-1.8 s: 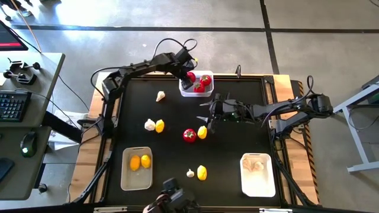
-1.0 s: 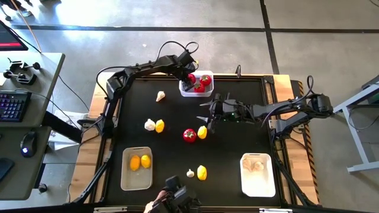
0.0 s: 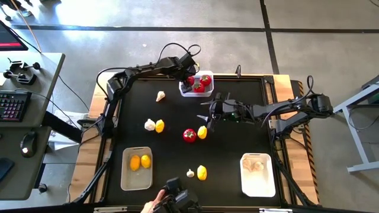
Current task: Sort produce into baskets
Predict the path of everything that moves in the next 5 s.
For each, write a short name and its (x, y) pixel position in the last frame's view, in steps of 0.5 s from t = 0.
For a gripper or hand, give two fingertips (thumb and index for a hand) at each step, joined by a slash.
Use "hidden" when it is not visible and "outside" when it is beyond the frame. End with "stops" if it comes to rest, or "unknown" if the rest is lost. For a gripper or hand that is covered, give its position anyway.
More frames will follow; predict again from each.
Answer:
left gripper: (188, 85)/(194, 77) (188, 86)/(197, 75) (187, 87)/(198, 75) (187, 86)/(197, 73) (177, 91)/(186, 76) (166, 108)/(174, 91) (155, 110)/(165, 95) stops
right gripper: (200, 104)/(196, 116) (200, 104)/(196, 116) (200, 104)/(196, 115) (201, 103)/(197, 114) (203, 102)/(198, 112) (201, 105)/(199, 111) (200, 110)/(199, 114) (205, 117)/(201, 127) (206, 122)/(201, 134) (201, 126)/(198, 137) (200, 127)/(198, 137)
human hand: (166, 198)/(163, 190) (171, 197)/(164, 189) (172, 197)/(166, 191) (165, 205)/(168, 198) (159, 212)/(162, 210) outside outside outside outside outside outside

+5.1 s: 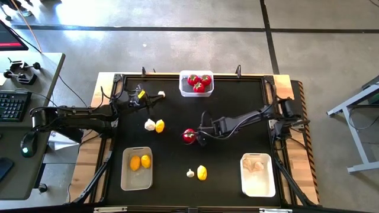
yellow lemon: hidden hidden hidden (181, 112) (178, 110) (176, 107) (168, 109) (158, 125) (140, 146) (136, 162) (136, 174)
left gripper: (153, 111)/(164, 96) (161, 114)/(168, 100) (169, 116)/(172, 103) (178, 118)/(176, 107) (179, 116)/(178, 106) (178, 111)/(178, 104) (170, 113)/(169, 105) (156, 129)/(160, 122) (138, 151)/(144, 146) (134, 167)/(141, 162) (133, 177)/(141, 172)
right gripper: (200, 127)/(198, 137) (194, 121)/(192, 130) (188, 114)/(187, 123) (182, 107)/(181, 117) (181, 107)/(180, 118) (181, 106)/(179, 119) (181, 114)/(180, 119) (184, 116)/(184, 118) stops

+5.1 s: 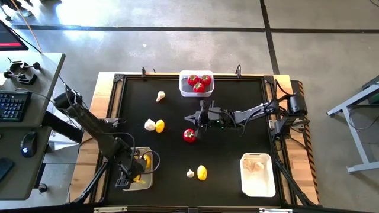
small garlic bulb: (190, 173) (190, 173) (190, 173) (190, 173) (190, 173) (190, 173) (190, 173) (190, 173) hidden hidden (200, 159)
left gripper: (133, 179)/(142, 174) (132, 179)/(144, 173) (133, 176)/(147, 169) (140, 160)/(153, 150) (155, 140)/(162, 127) (163, 130)/(165, 121) (164, 127)/(166, 120) (166, 124)/(167, 119) (168, 122)/(169, 119) stops
right gripper: (184, 117)/(184, 119) (184, 117)/(184, 119) (184, 117)/(184, 119) (185, 119)/(185, 121) (193, 119)/(193, 121) (201, 127)/(200, 131) (195, 152)/(194, 158) (190, 166)/(190, 175) (189, 168)/(191, 177) (192, 165)/(194, 172) (204, 157)/(205, 164)

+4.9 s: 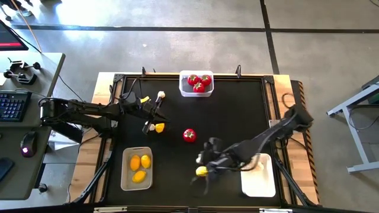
small garlic bulb: (200, 159) hidden hidden hidden hidden (253, 175) stops
left gripper: (169, 122)/(170, 120) (169, 122)/(170, 120) (169, 122)/(170, 121) (170, 123)/(170, 121) (170, 123)/(171, 121) (166, 126)/(167, 123) (158, 129)/(162, 122) (149, 130)/(156, 121) stops
right gripper: (200, 156)/(200, 163) (220, 163)/(223, 169) (241, 170)/(247, 175) (246, 170)/(252, 176) (239, 165)/(245, 174) (217, 143)/(220, 152) (203, 129)/(204, 135) (194, 122)/(195, 124) stops

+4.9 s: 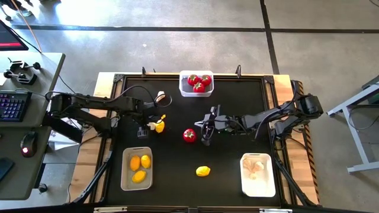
large garlic bulb: (150, 125) (150, 124) (151, 122) (150, 121) (150, 122) (156, 124) (165, 126) (175, 127) (179, 131) (178, 132) (178, 134)
left gripper: (149, 130)/(154, 121) (149, 129)/(153, 120) (149, 127)/(153, 118) (148, 125)/(153, 117) (148, 126)/(154, 118) (153, 127)/(159, 119) (162, 129)/(166, 121) (170, 130)/(174, 123) (174, 133)/(178, 126) (173, 135)/(179, 126) (169, 137)/(178, 126)
right gripper: (194, 123)/(195, 125) (194, 123)/(195, 125) (194, 123)/(195, 125) (194, 123)/(195, 125) (194, 123)/(195, 125) (194, 122)/(193, 126) (193, 121)/(191, 128) (191, 120)/(188, 130) (188, 123)/(185, 134) (183, 127)/(182, 134) (182, 131)/(182, 134)

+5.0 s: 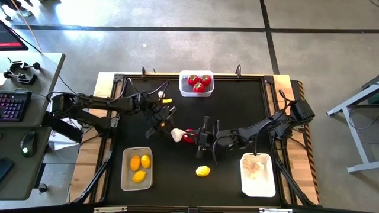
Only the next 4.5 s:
large garlic bulb: (178, 134) (196, 148) (216, 159) hidden hidden hidden (264, 174) stops
right gripper: (182, 131)/(182, 134) (201, 145)/(201, 148) (235, 160)/(236, 162) (257, 166)/(260, 169) (257, 166)/(260, 170) (248, 159)/(252, 167) (238, 154)/(242, 165) (221, 159)/(225, 170) (205, 163)/(208, 176) (200, 165)/(202, 176)

